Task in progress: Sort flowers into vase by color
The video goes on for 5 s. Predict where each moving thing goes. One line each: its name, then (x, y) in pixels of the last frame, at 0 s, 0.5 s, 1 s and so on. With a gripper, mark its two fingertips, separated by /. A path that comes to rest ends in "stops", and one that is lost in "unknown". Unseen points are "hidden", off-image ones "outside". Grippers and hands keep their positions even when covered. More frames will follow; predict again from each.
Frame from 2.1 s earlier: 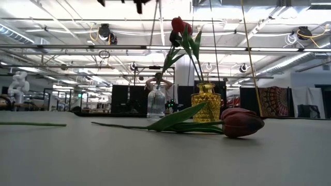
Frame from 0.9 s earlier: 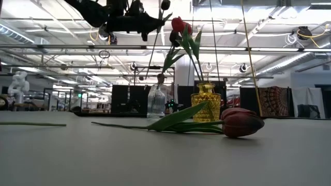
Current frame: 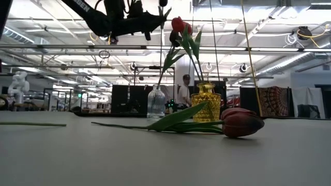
black tulip: (161, 33) (162, 37) (162, 37) (163, 37) (164, 40) (164, 42) (164, 44) (164, 47) (164, 56) (163, 61) (161, 64)
robot's left gripper: (166, 18)/(166, 18) (167, 25)/(167, 25) (167, 26)/(167, 26) (169, 25)/(169, 25) (170, 28)/(170, 28) (170, 30)/(170, 30) (170, 32)/(170, 32) (170, 35)/(170, 34) (170, 39)/(170, 32) (164, 43)/(164, 36) (159, 49)/(160, 41)

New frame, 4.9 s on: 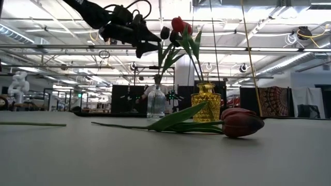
robot's left gripper: (160, 47)/(161, 39) (153, 55)/(154, 47) (138, 31)/(138, 21) (111, 27)/(112, 19) (101, 25)/(102, 18) (102, 29)/(102, 23) stops
robot's right gripper: outside outside outside outside outside outside outside outside (196, 21)/(202, 29) (182, 60)/(193, 66) (182, 77)/(192, 82)

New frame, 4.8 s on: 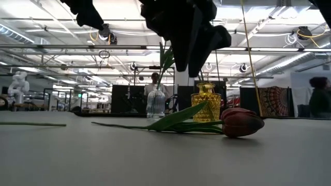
red tulip: (197, 123) (196, 124) (194, 125) (192, 124) (194, 123) (193, 102) (179, 49) (165, 0) hidden hidden hidden
robot's left gripper: (102, 29)/(102, 23) (102, 30)/(102, 24) (101, 32)/(102, 26) (101, 32)/(102, 26) (101, 32)/(102, 26) (101, 32)/(102, 26) (103, 24)/(102, 17) outside outside outside outside
robot's right gripper: (182, 75)/(192, 80) (182, 100)/(190, 102) (181, 137)/(189, 135) (183, 136)/(187, 135) (188, 135)/(188, 135) (188, 117)/(188, 117) (163, 40)/(163, 40) outside outside outside outside

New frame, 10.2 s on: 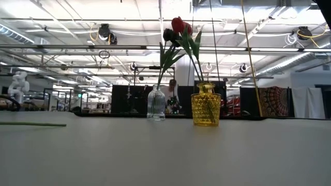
red tulip: hidden (110, 1) (99, 2) (83, 2) (72, 2) (61, 2) (56, 2) (57, 2) (55, 2) (52, 2) hidden

